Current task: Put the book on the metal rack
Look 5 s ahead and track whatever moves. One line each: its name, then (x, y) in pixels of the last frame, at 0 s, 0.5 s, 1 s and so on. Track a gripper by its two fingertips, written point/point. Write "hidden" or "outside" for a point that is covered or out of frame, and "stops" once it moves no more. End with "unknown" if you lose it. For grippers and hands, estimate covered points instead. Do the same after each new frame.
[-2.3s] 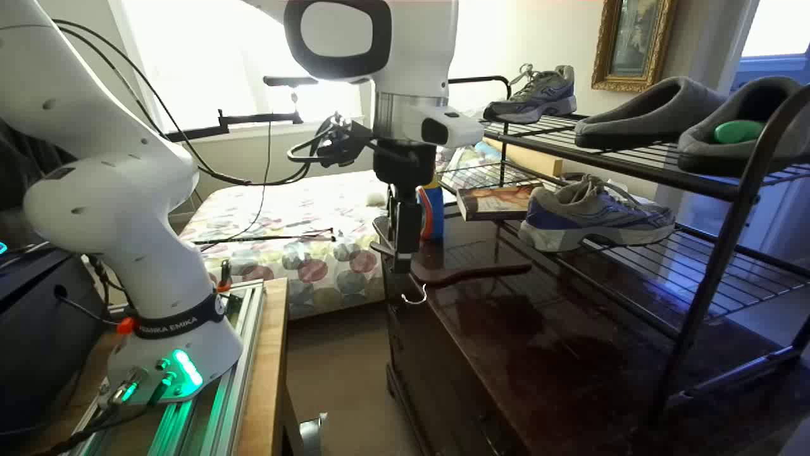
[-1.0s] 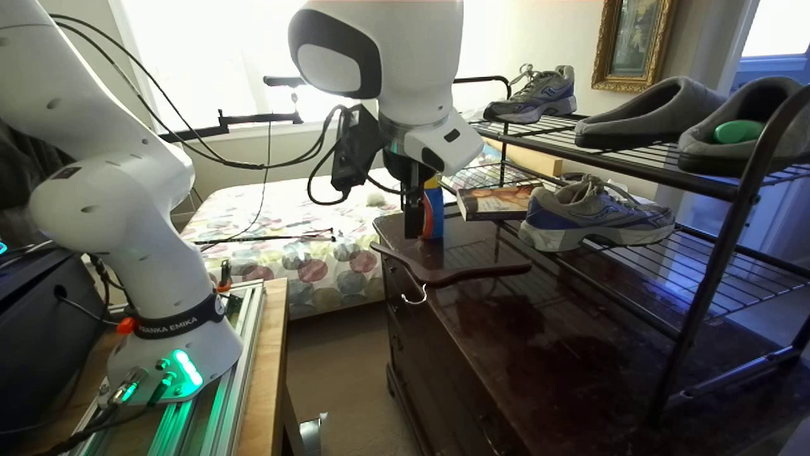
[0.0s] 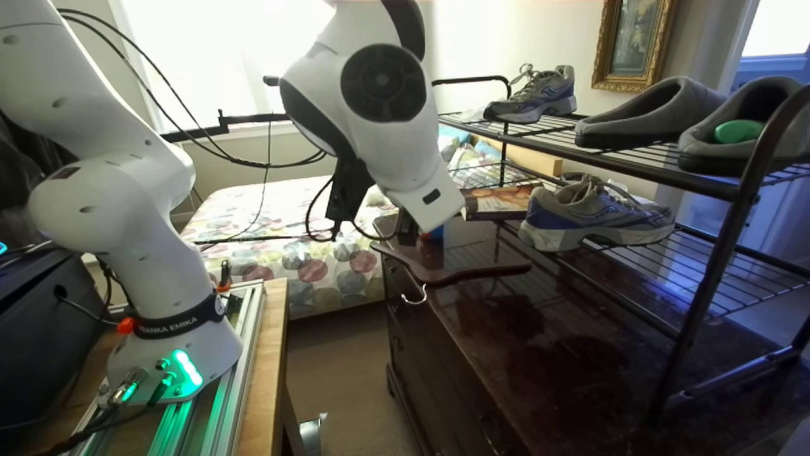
paperback book: (499, 203) (499, 203) (499, 203) (499, 203) (499, 203) (499, 203) (497, 201) (496, 199) (491, 198) (466, 197) (452, 186)
gripper: (411, 237)/(419, 193) (431, 231)/(439, 186) (435, 232)/(438, 192) (459, 222)/(457, 183) (468, 224)/(467, 185) (477, 222)/(475, 184) (483, 214)/(482, 191) (484, 210)/(484, 199) (459, 217)/(460, 206) (421, 210)/(423, 198) (408, 193)/(411, 180)

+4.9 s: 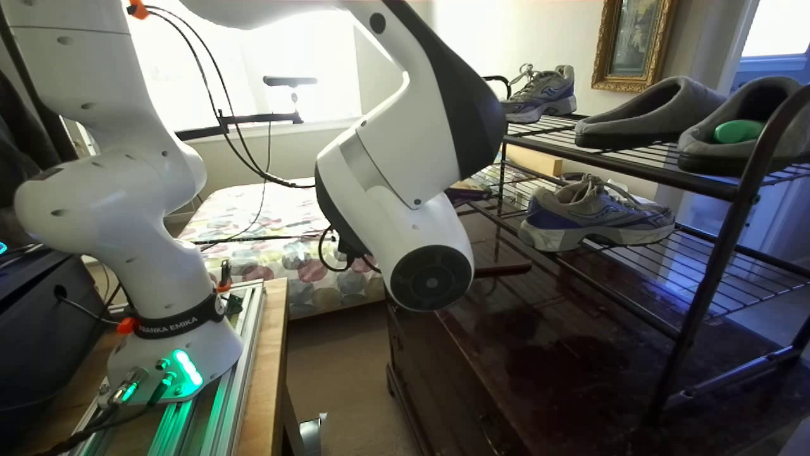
paperback book: (453, 189) (447, 165) hidden hidden (501, 70) (528, 74) (544, 86) (557, 94) (564, 98) (558, 107) (542, 117)
gripper: (409, 196)/(412, 183) (402, 172)/(405, 158) (388, 146)/(391, 131) (397, 110)/(399, 94) (449, 88)/(450, 72) (484, 74)/(485, 58) (502, 88)/(503, 73) (505, 110)/(506, 96) (513, 117)/(512, 103) (521, 120)/(519, 104) (536, 111)/(526, 73)

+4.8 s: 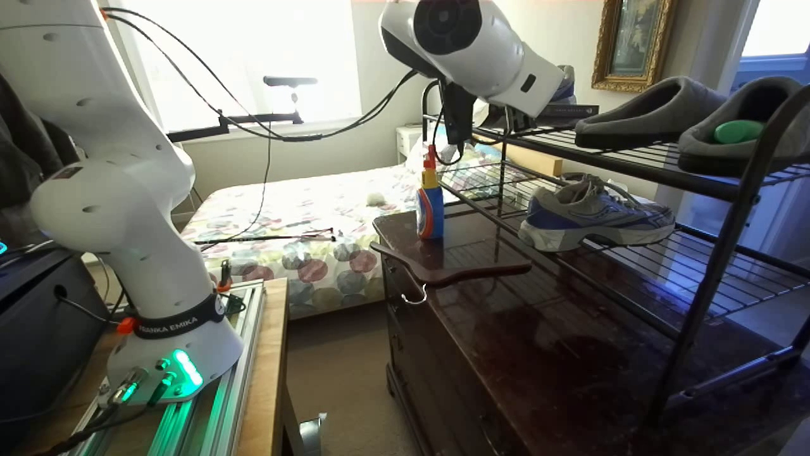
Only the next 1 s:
paperback book: (548, 114) (532, 121) (529, 123)
gripper: (531, 122)/(526, 92) (531, 93)/(514, 52) (507, 131)/(485, 99)

